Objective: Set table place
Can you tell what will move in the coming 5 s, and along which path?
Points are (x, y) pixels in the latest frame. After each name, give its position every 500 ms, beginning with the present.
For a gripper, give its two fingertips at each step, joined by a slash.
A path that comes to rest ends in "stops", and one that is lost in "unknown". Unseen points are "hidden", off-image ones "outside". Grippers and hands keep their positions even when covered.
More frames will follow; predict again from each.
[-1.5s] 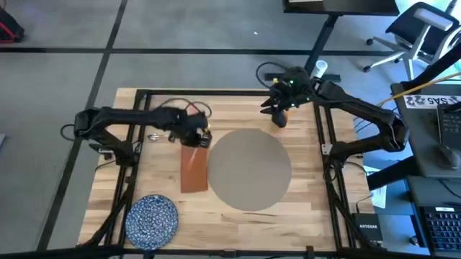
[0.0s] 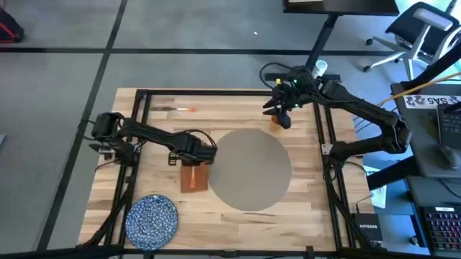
left gripper: (192, 164)/(195, 164) (192, 165)/(196, 165) (192, 165)/(196, 165) (191, 165)/(198, 165) (190, 164)/(199, 165) (189, 162)/(200, 163) (188, 154)/(199, 156) (184, 140)/(194, 142) (171, 119)/(180, 124) (162, 116)/(171, 120) (163, 110)/(172, 114)
right gripper: (262, 113)/(263, 106) (262, 113)/(263, 106) (262, 113)/(263, 106) (262, 113)/(262, 106) (262, 113)/(262, 106) (262, 113)/(262, 106) (259, 109)/(259, 103) (251, 103)/(251, 96) (237, 101)/(240, 94) stops

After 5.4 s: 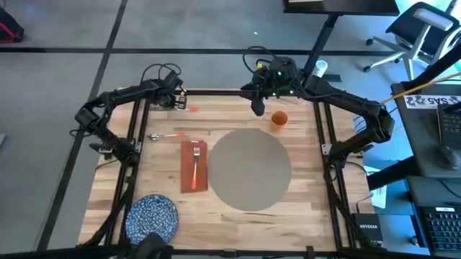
knife with orange handle: (174, 109) (174, 109) (174, 109) (174, 109) (177, 109) (180, 109) (183, 110) (184, 110) (184, 110) (184, 110) (188, 111)
left gripper: (166, 106)/(174, 109) (170, 109)/(177, 104) (171, 112)/(177, 105) (175, 110)/(178, 106) (178, 109)/(180, 106) (183, 110)/(185, 106) (188, 110)/(192, 105) (180, 109)/(184, 103) (176, 110)/(180, 104) (178, 110)/(181, 106) (184, 111)/(185, 108)

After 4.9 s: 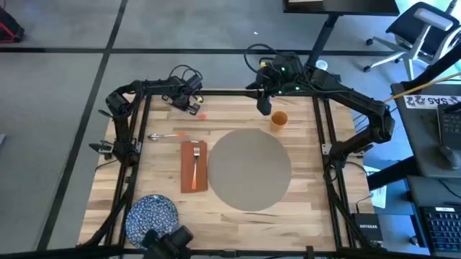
knife with orange handle: (185, 110) (199, 115) (210, 118) (215, 119) (218, 120) (219, 120) (221, 121) (222, 121) (223, 122) (221, 120) (226, 125)
left gripper: (181, 110)/(182, 107) (194, 115)/(196, 112) (205, 117)/(206, 114) (208, 117)/(209, 114) (209, 118)/(210, 115) (207, 117)/(209, 114) (210, 118)/(211, 115) (212, 119)/(213, 116) (213, 119)/(215, 116) (212, 118)/(213, 115) (215, 123)/(217, 120)
right gripper: (245, 94)/(246, 88) (245, 94)/(246, 88) (245, 94)/(246, 88) (245, 94)/(246, 88) (245, 96)/(246, 89) (246, 101)/(249, 94) (239, 110)/(240, 100) (233, 119)/(232, 107) (230, 121)/(229, 109) (229, 122)/(228, 110) (234, 128)/(234, 118)

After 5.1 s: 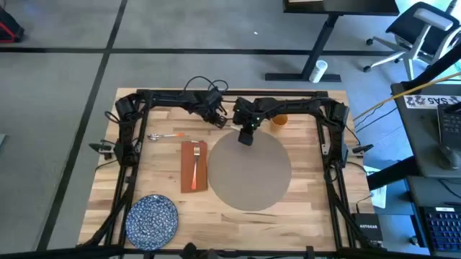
left gripper: (216, 124)/(218, 122) (216, 125)/(218, 122) (217, 125)/(218, 122) (217, 125)/(220, 120) (218, 125)/(224, 115) (219, 125)/(228, 111) (219, 124)/(228, 110) (219, 124)/(228, 110) (219, 125)/(228, 111) (219, 125)/(228, 111) (216, 130)/(226, 118)
right gripper: (235, 129)/(236, 119) (234, 130)/(236, 122) (235, 130)/(237, 124) (235, 131)/(237, 126) stops

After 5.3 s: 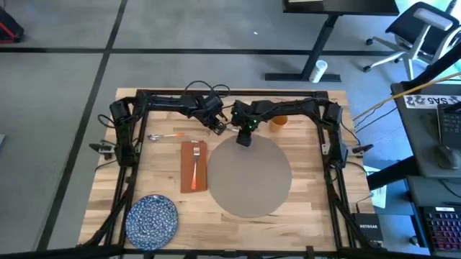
knife with orange handle: (228, 129) (228, 129) (226, 129) (225, 129) (224, 130) (223, 131) (225, 131) (229, 130) (230, 127) (226, 120) (221, 114)
left gripper: (214, 131)/(223, 121) (214, 131)/(222, 122) (214, 131)/(220, 123) (214, 130)/(219, 125) (214, 131)/(218, 126) (214, 131)/(218, 126) (213, 126)/(218, 119) (211, 117)/(218, 109) (210, 110)/(217, 101) (208, 107)/(215, 97) (206, 104)/(212, 94)
right gripper: (238, 134)/(239, 129) (237, 133)/(238, 129) (236, 133)/(237, 129) (235, 133)/(236, 129) (234, 134)/(235, 130) (233, 135)/(234, 131) (233, 134)/(234, 131) (235, 133)/(236, 130) (235, 130)/(236, 127) (233, 125)/(235, 122) (232, 120)/(233, 117)

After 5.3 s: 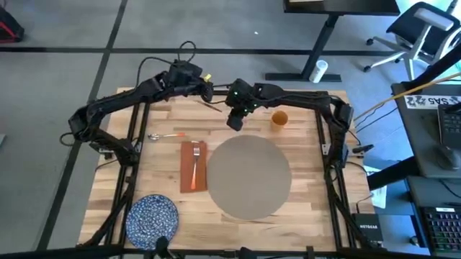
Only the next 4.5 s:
knife with orange handle: (219, 110) (220, 109) (220, 107) (221, 107) (223, 107) (223, 107) (222, 107) (224, 104) (228, 112) (233, 121)
left gripper: (205, 102)/(210, 92) (209, 107)/(215, 97) (214, 111)/(219, 101) (212, 109)/(217, 99) (211, 105)/(216, 96) (207, 96)/(211, 87) (199, 84)/(202, 74) (196, 80)/(197, 68) stops
right gripper: (230, 117)/(232, 114) (230, 115)/(232, 112) (230, 114)/(232, 111) (230, 113)/(232, 110) (231, 112)/(233, 110) (232, 113)/(233, 110) (231, 113)/(233, 110) (234, 110)/(236, 108) (238, 117)/(240, 114) (243, 124)/(244, 121)

